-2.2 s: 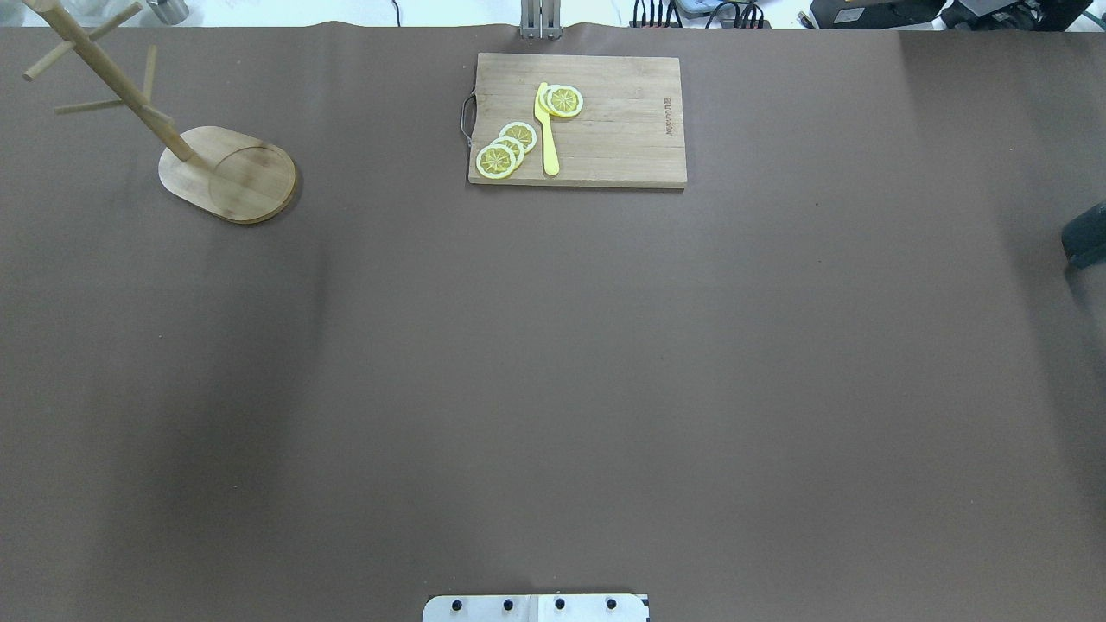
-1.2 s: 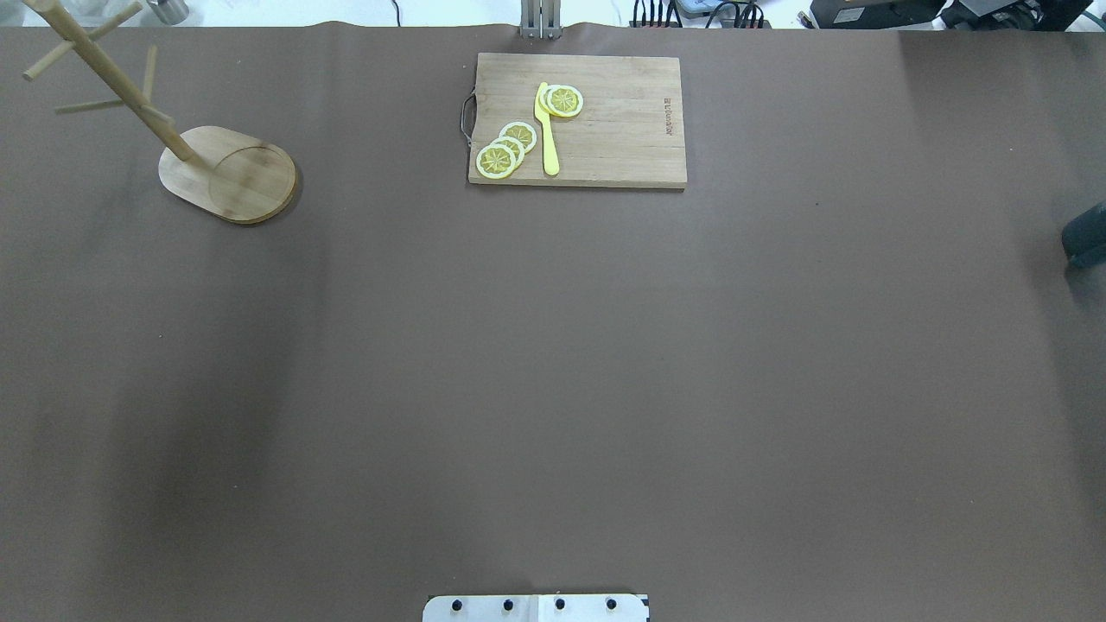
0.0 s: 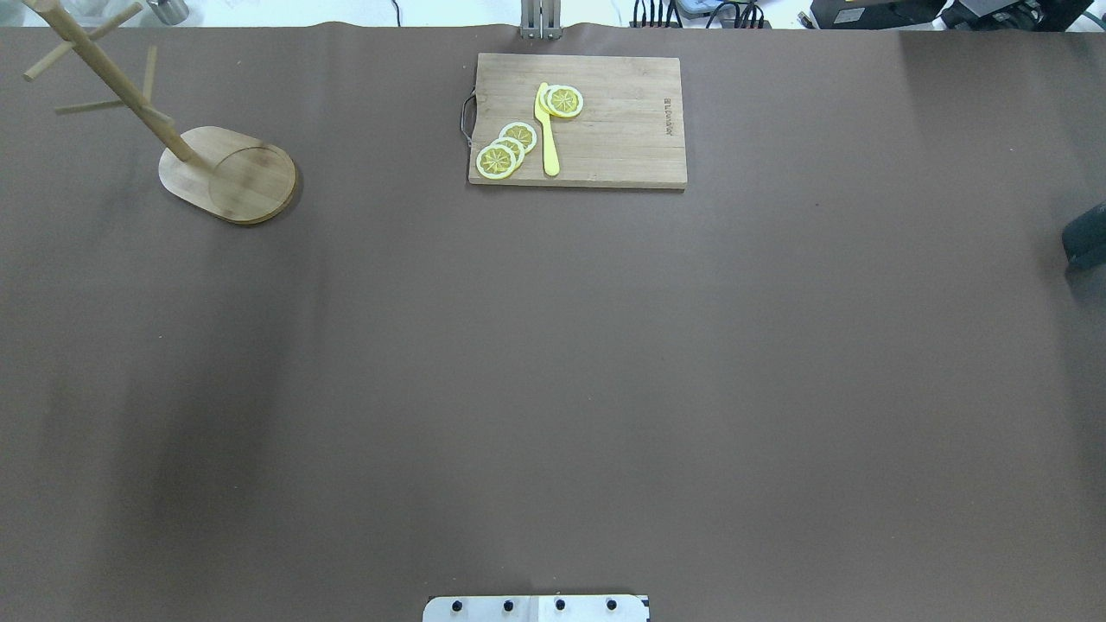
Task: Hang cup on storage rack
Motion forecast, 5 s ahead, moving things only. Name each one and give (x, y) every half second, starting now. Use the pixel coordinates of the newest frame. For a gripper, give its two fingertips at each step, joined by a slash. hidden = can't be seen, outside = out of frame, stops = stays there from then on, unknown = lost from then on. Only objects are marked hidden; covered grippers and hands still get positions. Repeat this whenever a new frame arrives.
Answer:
blue mug with yellow interior: (1097, 232) (1097, 232) (1097, 232) (1097, 232) (1013, 182) (920, 178) (757, 235) (594, 293) (527, 320) stops
robot's left gripper: outside outside outside outside outside outside outside outside outside outside/(26, 223) (149, 219)/(188, 240)
robot's right gripper: outside outside outside outside (1045, 170)/(1047, 170) (849, 173)/(852, 173) (662, 216)/(664, 216) (570, 295)/(572, 296) (561, 322)/(569, 323) (556, 281)/(606, 294) (678, 206)/(743, 220)

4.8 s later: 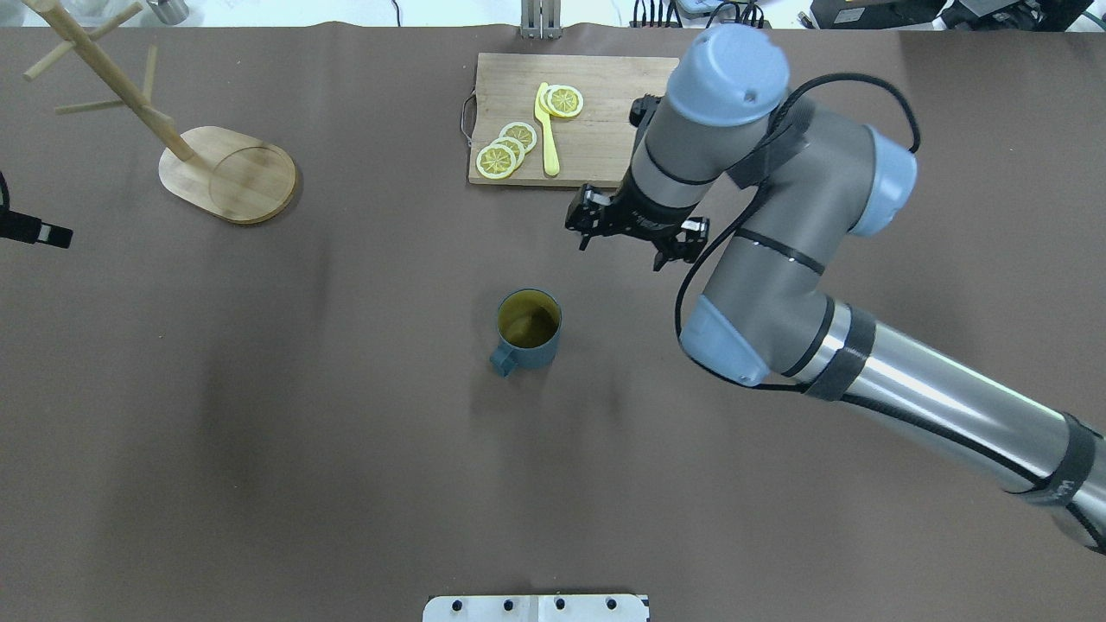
blue mug with yellow interior: (527, 328) (527, 328) (527, 328) (527, 328) (527, 328) (527, 328) (527, 328) (531, 326) (535, 324) (526, 293) (446, 195)
robot's left gripper: (79, 215)/(120, 231) (250, 240)/(288, 266) (367, 285)/(410, 318) (411, 332)/(454, 368) (446, 338)/(491, 377) (474, 335)/(519, 376) (480, 333)/(523, 371) (483, 335)/(521, 368) (511, 342)/(527, 355) (508, 307)/(519, 314) (420, 193)/(430, 195)
robot's right gripper: (621, 227)/(686, 245) (739, 185)/(804, 196) (783, 179)/(848, 188) (838, 169)/(904, 172) (843, 164)/(909, 166) (845, 163)/(910, 166) (848, 163)/(914, 165) (849, 162)/(914, 164) stops

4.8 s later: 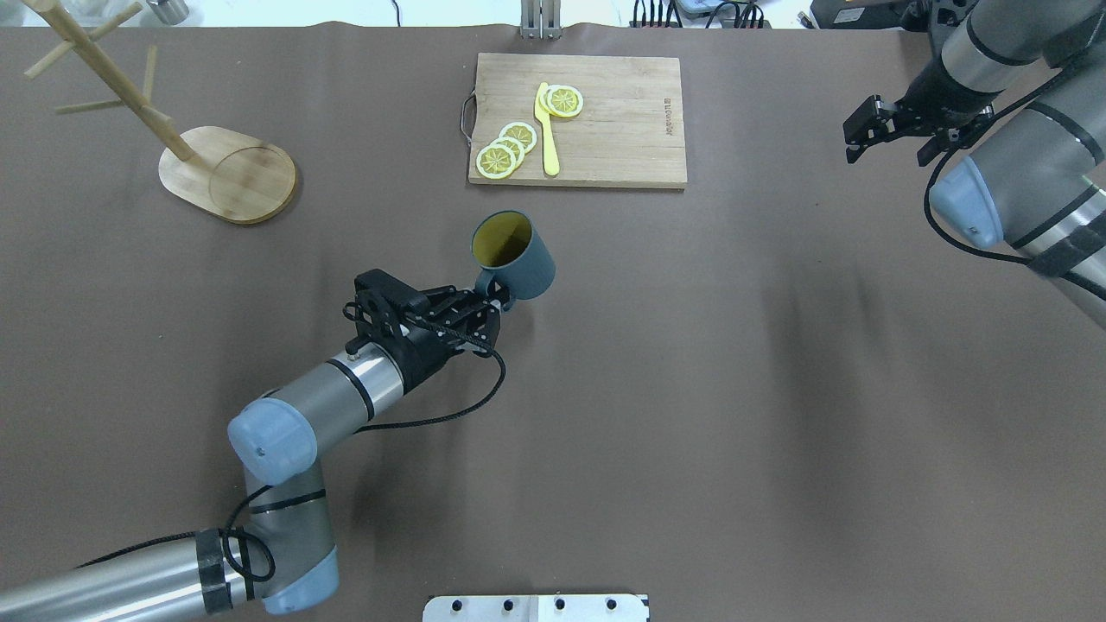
blue mug with yellow interior: (513, 256) (342, 102) (255, 36) (205, 11) (175, 18) (156, 27) (146, 32) stops
robot's left gripper: (469, 242)/(480, 247) (336, 123)/(342, 119) (257, 50)/(255, 35) (207, 10)/outside (176, 18)/(165, 0) (160, 28)/(149, 12) (148, 41)/(136, 23) (150, 85)/(101, 12) (103, 150)/(78, 86) (22, 170)/(27, 133) outside
robot's right gripper: (854, 159)/(919, 161) (857, 157)/(922, 160) (858, 157)/(924, 159) (856, 155)/(921, 157) (854, 153)/(919, 155) (856, 155)/(921, 156) (856, 154)/(921, 155) (853, 152)/(919, 153) (855, 155)/(921, 156) (858, 155)/(923, 155) (890, 129)/(957, 127)

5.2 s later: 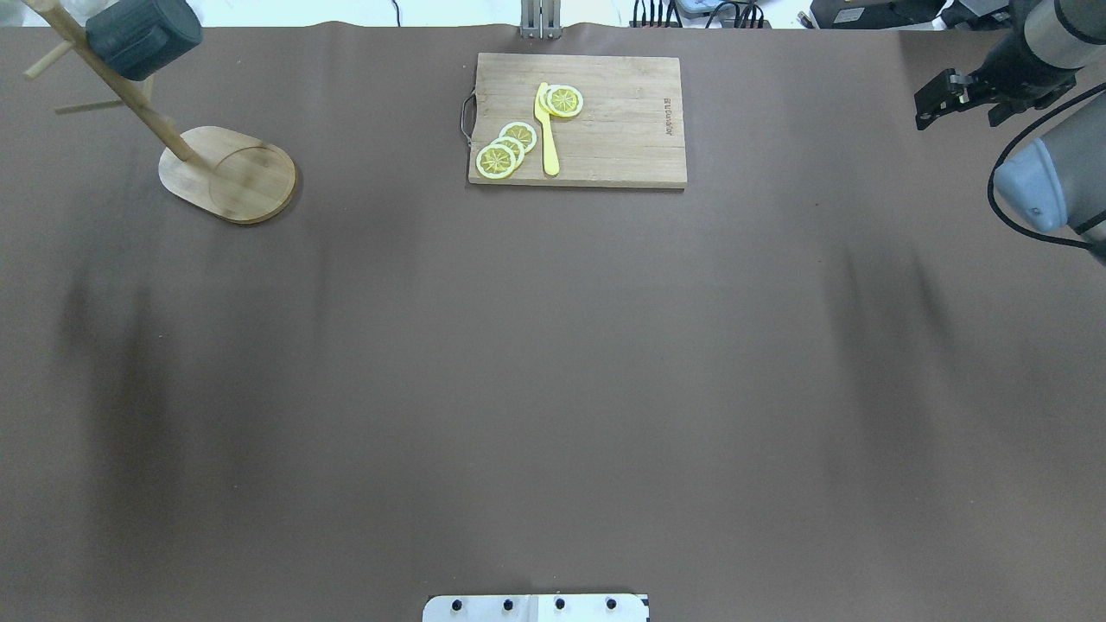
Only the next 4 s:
robot's right gripper: (923, 126)/(991, 122) (1034, 146)/(1104, 135) outside outside outside outside stops

